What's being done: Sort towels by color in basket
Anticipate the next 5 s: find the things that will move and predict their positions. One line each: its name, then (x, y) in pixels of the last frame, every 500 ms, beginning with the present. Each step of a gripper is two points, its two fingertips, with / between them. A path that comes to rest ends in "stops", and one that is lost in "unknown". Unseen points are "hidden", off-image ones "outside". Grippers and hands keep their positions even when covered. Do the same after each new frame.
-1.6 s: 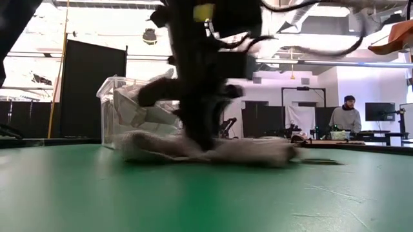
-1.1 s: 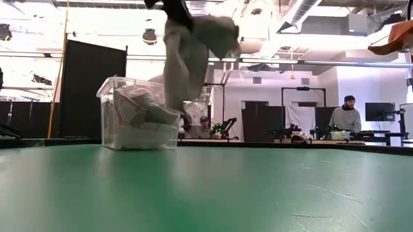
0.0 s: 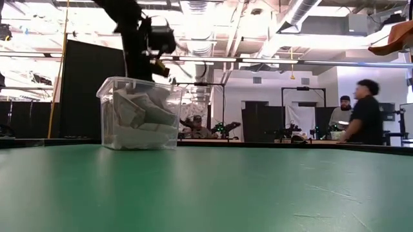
grey towel: (150, 103) (147, 102) (142, 99) stops
clear plastic bin: (140, 113) (137, 113) (132, 111) stops
robot's left gripper: (140, 110)/(140, 110) (135, 124)/(135, 124) (133, 106)/(135, 105) (138, 59)/(141, 56) (143, 34)/(144, 28) (150, 41)/(149, 33) (153, 42)/(150, 32) (152, 37)/(150, 26) (154, 35)/(150, 27) (148, 21)/(145, 18) (115, 4)/outside

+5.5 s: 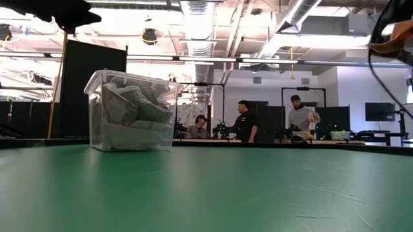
robot's left gripper: (101, 17)/(93, 7) (101, 21)/(92, 10) (101, 21)/(92, 10) (101, 21)/(92, 10) (101, 23)/(92, 12) (107, 34)/(99, 24) (111, 43)/(103, 35) (112, 62)/(105, 56) (110, 75)/(103, 71) stops
robot's right gripper: outside outside outside outside outside outside outside (349, 3)/(333, 19) (324, 49)/(319, 61) (322, 56)/(318, 69) (322, 57)/(319, 70)

